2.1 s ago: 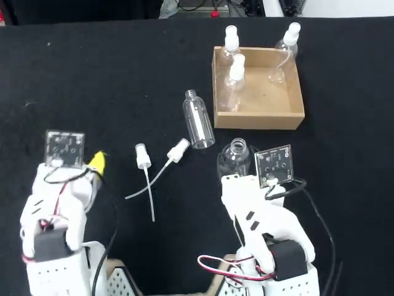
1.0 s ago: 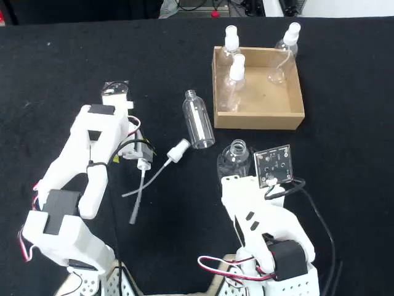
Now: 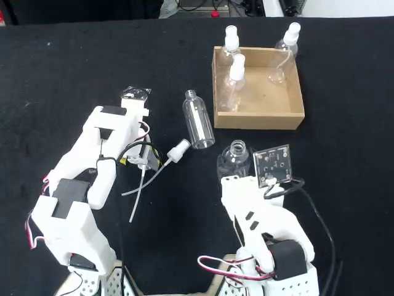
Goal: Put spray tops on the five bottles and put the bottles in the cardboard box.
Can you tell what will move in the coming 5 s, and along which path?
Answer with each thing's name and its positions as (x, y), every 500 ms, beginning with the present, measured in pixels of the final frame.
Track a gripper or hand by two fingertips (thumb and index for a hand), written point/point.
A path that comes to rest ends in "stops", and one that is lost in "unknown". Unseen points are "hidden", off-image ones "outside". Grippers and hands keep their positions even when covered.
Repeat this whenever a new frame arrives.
white spray top with tube: (143, 170) (132, 155) (142, 127) (177, 95) (197, 82) (203, 85) (210, 88) (213, 94) (214, 100) (216, 107) (216, 125)
clear plastic bottle: (235, 168) (235, 168) (230, 167) (220, 166) (215, 165) stops
left gripper: (123, 164)/(160, 164) (126, 146)/(147, 144) (142, 113)/(160, 116) (174, 79)/(196, 84) (193, 65)/(216, 72) (198, 68)/(224, 75) (204, 71)/(231, 79) (207, 77)/(233, 85) (209, 84)/(233, 93) (211, 92)/(233, 101) (210, 95)/(242, 108)
right gripper: (220, 154)/(249, 147) (220, 154)/(249, 147) (215, 153)/(243, 145) (204, 152)/(233, 143) (200, 151)/(228, 141) stops

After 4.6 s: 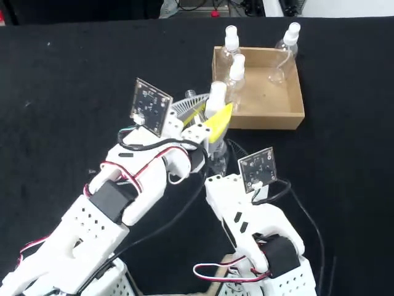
white spray top with tube: (216, 109) (215, 131) (227, 133) (251, 104) (275, 74) (287, 56) (283, 55) (284, 57) (284, 60) (283, 63) (283, 65)
clear plastic bottle: (215, 164) (215, 164) (223, 162) (246, 131) (268, 100) (279, 81) (275, 79) (276, 80) (276, 83) (275, 86) (275, 88)
left gripper: (212, 94)/(233, 103) (209, 95)/(246, 109) (102, 97)/(142, 91) (90, 113)/(126, 105) (77, 130)/(110, 119) (70, 140)/(100, 127) stops
right gripper: (201, 150)/(228, 139) (201, 150)/(228, 139) (209, 146)/(238, 138) (232, 115)/(261, 110) (254, 84)/(284, 83) (266, 64)/(294, 66) (265, 61)/(291, 64) (267, 61)/(292, 65) (265, 64)/(291, 68) (264, 66)/(291, 70) (264, 66)/(296, 72)
hand on the right: outside outside outside outside outside outside outside (318, 295)/(316, 291) (310, 295)/(308, 290) (302, 295)/(299, 290) outside

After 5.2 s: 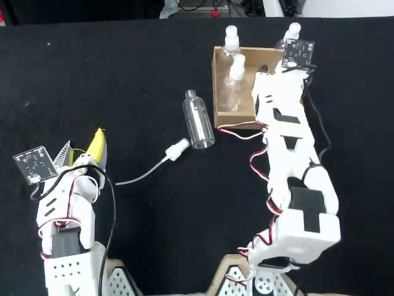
clear plastic bottle: (198, 121) (198, 121) (198, 121) (198, 121) hidden hidden hidden (189, 131) (200, 134) (251, 169) (271, 179)
right gripper: (265, 65)/(300, 72) (283, 60)/(316, 68) (271, 96)/(305, 96) (202, 126)/(232, 115) (175, 118)/(205, 104) (173, 112)/(203, 98) (174, 119)/(201, 106) (176, 125)/(198, 114) (188, 131)/(210, 121) (238, 167)/(260, 156) (257, 177)/(285, 164)

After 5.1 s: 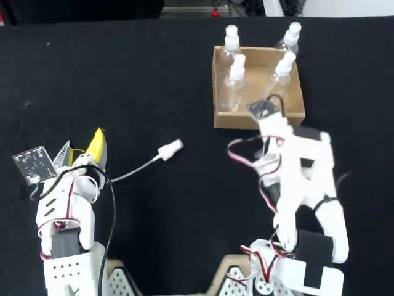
white spray top with tube: (284, 67) (284, 67) (284, 67) (284, 67) hidden (282, 67) (280, 66) (280, 64) (278, 59) (276, 57) (270, 55)
clear plastic bottle: (275, 91) (275, 91) (275, 91) (275, 91) hidden hidden hidden (273, 87) (271, 82) (269, 81) (264, 79)
right gripper: (259, 178)/(288, 165) (284, 125)/(316, 118) (273, 99)/(304, 99) (266, 94)/(297, 95) (262, 88)/(294, 88) (261, 86)/(291, 87) (261, 84)/(288, 85) (261, 81)/(287, 83) (260, 74)/(284, 77) (259, 72)/(283, 76) (253, 71)/(278, 74)
hand on the right: outside outside outside outside outside (311, 295)/(309, 292) outside (306, 295)/(303, 293) (304, 295)/(302, 289) (302, 295)/(298, 280) (297, 295)/(290, 276)

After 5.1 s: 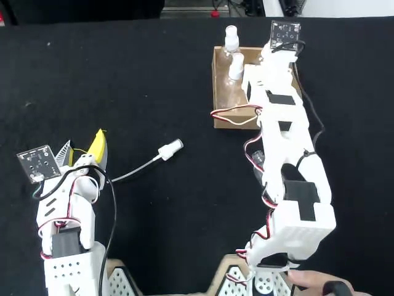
right gripper: (252, 70)/(276, 74) (251, 69)/(276, 73) (250, 67)/(275, 70) (250, 67)/(275, 71) (250, 68)/(276, 71) (250, 69)/(278, 72) (249, 72)/(286, 74) (248, 74)/(292, 75) stops
hand on the right: (295, 295)/(288, 275) (291, 295)/(288, 269) (288, 294)/(288, 263) (290, 294)/(288, 262) (292, 295)/(284, 262) (295, 295)/(282, 262) (296, 294)/(286, 261) (297, 294)/(291, 260) (302, 294)/(299, 261) (315, 295)/(311, 264) (317, 295)/(316, 274)

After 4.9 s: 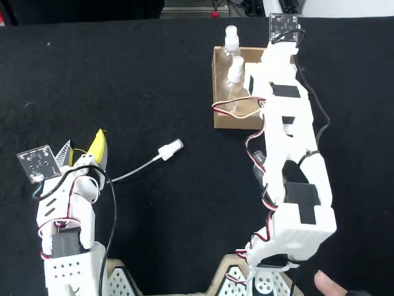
clear plastic bottle: (275, 182) (275, 182) (275, 182) (275, 182) (275, 182) (273, 184) (271, 186) (268, 188) (246, 188) (219, 188) (212, 196)
right gripper: (252, 69)/(292, 69) (253, 93)/(291, 90) (255, 118)/(290, 111) (256, 142)/(288, 133) (253, 169)/(285, 157) (253, 177)/(282, 164) (253, 180)/(279, 167) (254, 183)/(276, 170) (231, 184)/(251, 170) (202, 186)/(219, 170) (194, 196)/(210, 178)

